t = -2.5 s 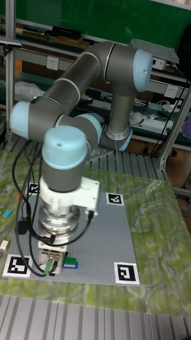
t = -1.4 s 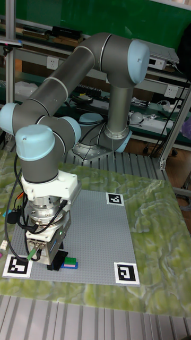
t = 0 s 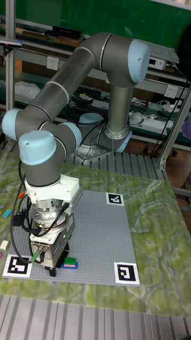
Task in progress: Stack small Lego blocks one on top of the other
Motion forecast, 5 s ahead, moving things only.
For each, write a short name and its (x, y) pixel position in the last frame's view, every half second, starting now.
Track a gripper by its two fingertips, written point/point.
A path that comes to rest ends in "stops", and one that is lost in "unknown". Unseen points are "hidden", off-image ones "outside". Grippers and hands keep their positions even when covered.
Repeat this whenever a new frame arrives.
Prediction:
black Lego plate: (59, 261) (59, 261) (59, 260) (59, 260) (59, 259) (59, 259) (59, 259) (59, 258) (59, 258) (59, 256) (60, 255)
robot gripper: (53, 275)/(66, 250) (53, 276)/(66, 250) (52, 275)/(66, 250) (51, 275)/(66, 249) (51, 274)/(65, 248) (51, 272)/(65, 249) (52, 271)/(65, 250) (53, 269)/(64, 252) (53, 269)/(65, 251) (52, 267)/(65, 250) (53, 266)/(66, 249)

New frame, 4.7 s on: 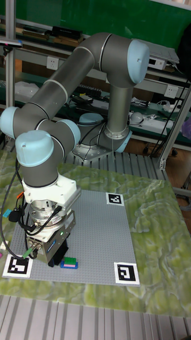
black Lego plate: (59, 255) (61, 255) (65, 255) (67, 256) (72, 259) (76, 261) (77, 264) (76, 264) (74, 260) stops
robot gripper: (51, 266)/(65, 249) (54, 266)/(67, 248) (57, 266)/(70, 248) (59, 266)/(74, 249) (61, 265)/(81, 257) (63, 264)/(88, 264) (63, 266)/(90, 269) (62, 265)/(89, 269) (61, 261)/(87, 265) stops

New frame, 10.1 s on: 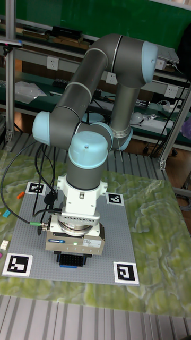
black Lego plate: (71, 260) (69, 258) (66, 257) (65, 256) (67, 256) (69, 256) (70, 258) (70, 259) (71, 261) (71, 259) (72, 258)
robot gripper: (58, 262)/(84, 264) (56, 260)/(82, 262) (53, 259)/(79, 260) (52, 258)/(78, 259) (54, 257)/(80, 260) (56, 256)/(82, 261) (57, 258)/(83, 263) (57, 260)/(84, 264) (58, 261)/(84, 266) (58, 260)/(84, 264) (58, 259)/(85, 262)

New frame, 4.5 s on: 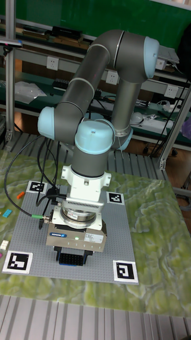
black Lego plate: (71, 259) (72, 258) (72, 256) (72, 256) (71, 256) (70, 256) (70, 256) (70, 256) (70, 257) (70, 257) (68, 255)
robot gripper: (58, 260)/(84, 264) (58, 259)/(85, 262) (59, 257)/(85, 261) (59, 257)/(85, 260) (58, 257)/(84, 260) (57, 257)/(83, 260) (56, 257)/(82, 261) (56, 258)/(83, 261) (56, 258)/(83, 261) (56, 260)/(83, 262) (54, 259)/(81, 259)

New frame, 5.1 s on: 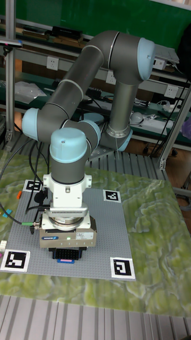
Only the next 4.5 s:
robot gripper: (54, 258)/(80, 258) (50, 256)/(83, 255) (48, 254)/(88, 253) (58, 252)/(94, 253) (66, 250)/(99, 253) (67, 253)/(100, 257) (67, 256)/(100, 260) (69, 257)/(101, 261) (68, 255)/(100, 258) (66, 252)/(99, 255)

